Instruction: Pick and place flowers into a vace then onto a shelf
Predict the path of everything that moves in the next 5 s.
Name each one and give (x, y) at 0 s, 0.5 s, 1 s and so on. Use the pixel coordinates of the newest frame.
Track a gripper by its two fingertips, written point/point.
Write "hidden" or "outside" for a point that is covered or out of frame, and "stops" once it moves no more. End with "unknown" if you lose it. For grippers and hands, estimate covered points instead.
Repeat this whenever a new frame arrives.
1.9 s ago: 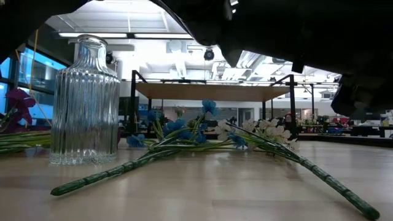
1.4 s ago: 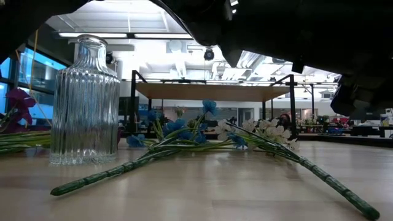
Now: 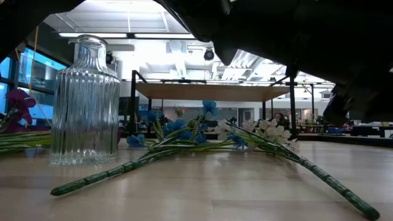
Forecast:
right gripper: outside outside outside (367, 120)/(392, 107) (327, 101)/(348, 90) (287, 81)/(304, 73) (263, 69)/(278, 63) outside outside outside outside

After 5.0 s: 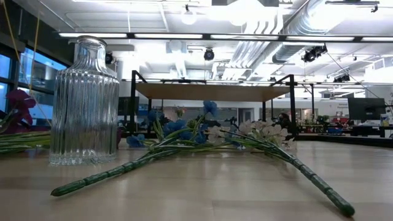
purple flower bunch: (25, 132) (25, 132) (25, 132) (25, 132) (25, 133) (28, 136) (29, 133) (27, 111) (21, 46) (68, 18) (123, 1)

